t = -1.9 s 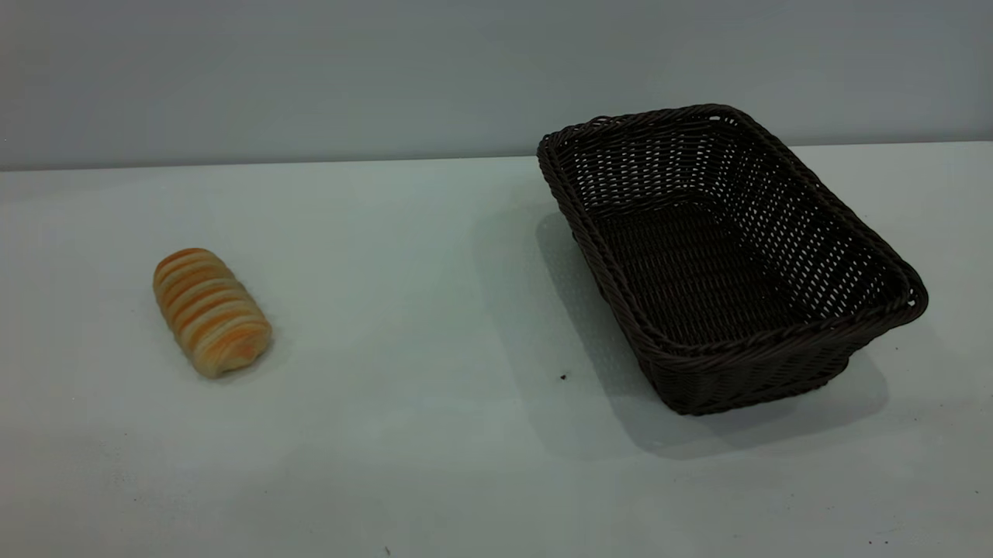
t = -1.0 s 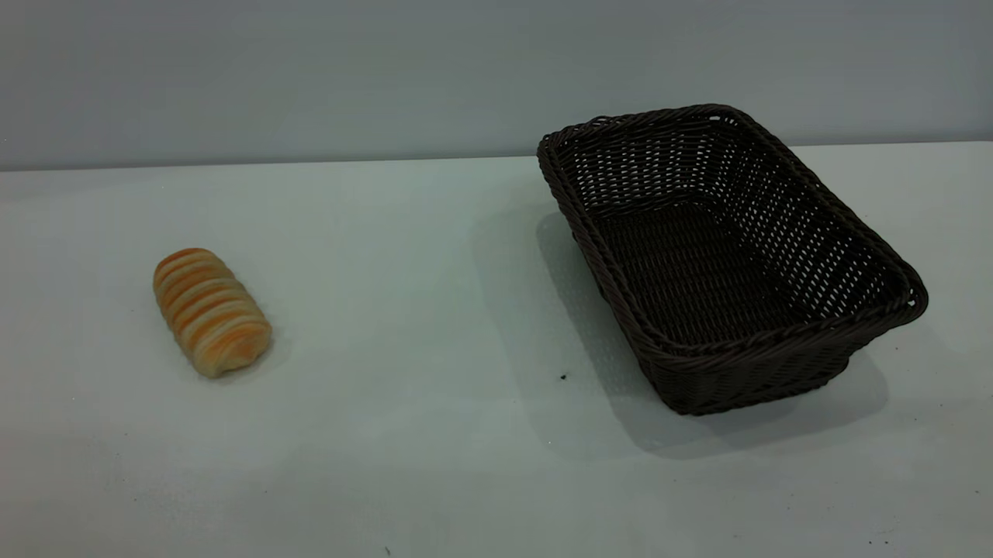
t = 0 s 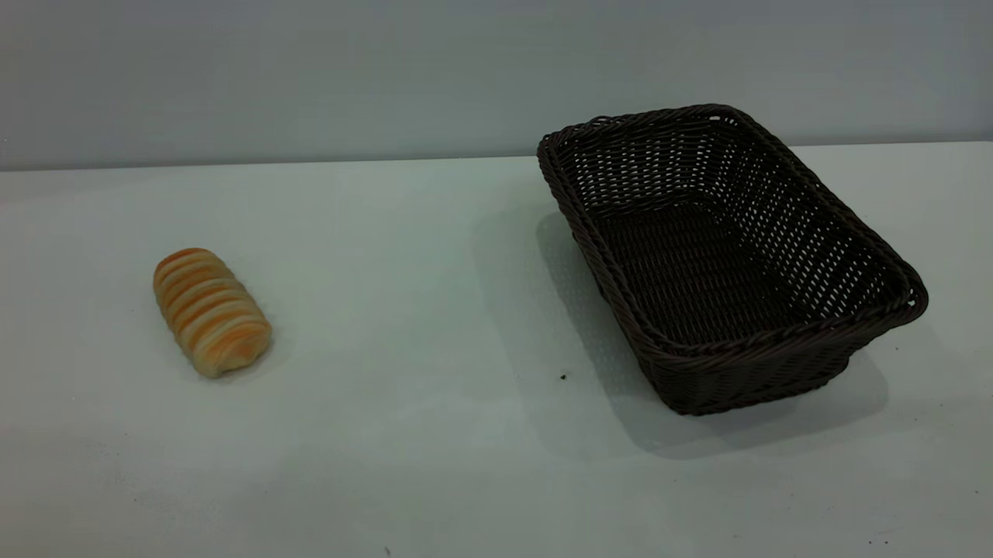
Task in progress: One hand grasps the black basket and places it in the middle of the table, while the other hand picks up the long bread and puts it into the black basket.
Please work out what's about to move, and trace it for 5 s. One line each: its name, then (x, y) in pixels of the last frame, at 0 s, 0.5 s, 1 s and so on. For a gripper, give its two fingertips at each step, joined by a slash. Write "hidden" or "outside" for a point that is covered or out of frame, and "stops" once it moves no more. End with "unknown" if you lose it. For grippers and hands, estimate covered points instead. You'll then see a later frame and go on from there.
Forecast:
black wicker basket: (729, 259) (729, 259) (729, 259) (729, 259) (729, 259) (724, 256) (697, 241) (671, 226) (619, 238) (529, 292) (499, 317)
right gripper: outside outside outside outside outside (813, 298)/(873, 351) (807, 291)/(856, 330) (801, 283)/(839, 309) (768, 280)/(799, 291) (694, 281)/(725, 278) (664, 267)/(702, 259)

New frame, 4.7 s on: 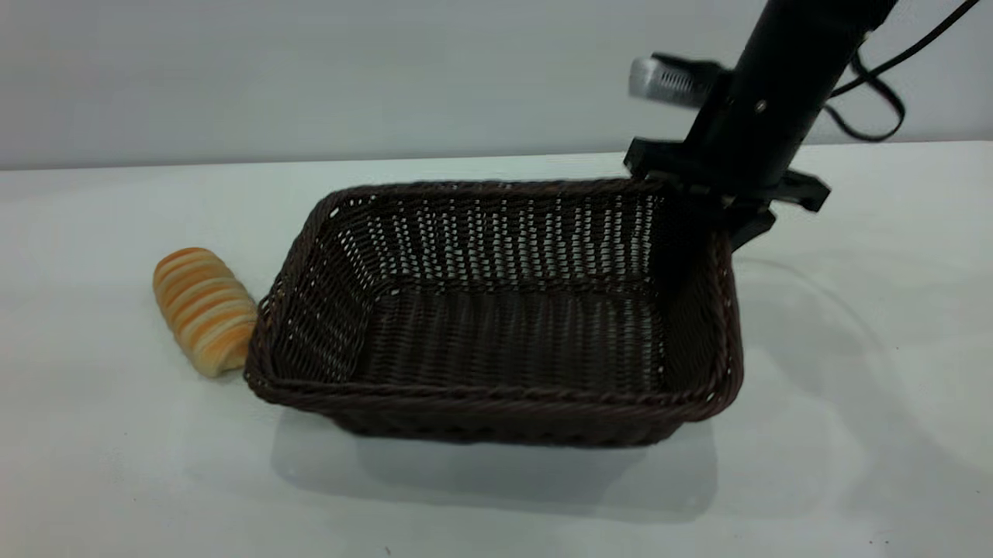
long ridged bread: (211, 312) (211, 312) (211, 312) (211, 312) (211, 312) (211, 312) (214, 305) (255, 220) (296, 135) (365, 196) (440, 285)
left gripper: outside outside outside outside outside (81, 230)/(131, 218) (171, 281)/(212, 265) (227, 206)/(267, 188) (283, 131)/(322, 110) (318, 110)/(360, 104) (349, 98)/(396, 112)
right gripper: (667, 282)/(698, 273) (662, 259)/(704, 252) (694, 200)/(745, 191) (776, 104)/(829, 87) outside outside outside outside outside outside outside

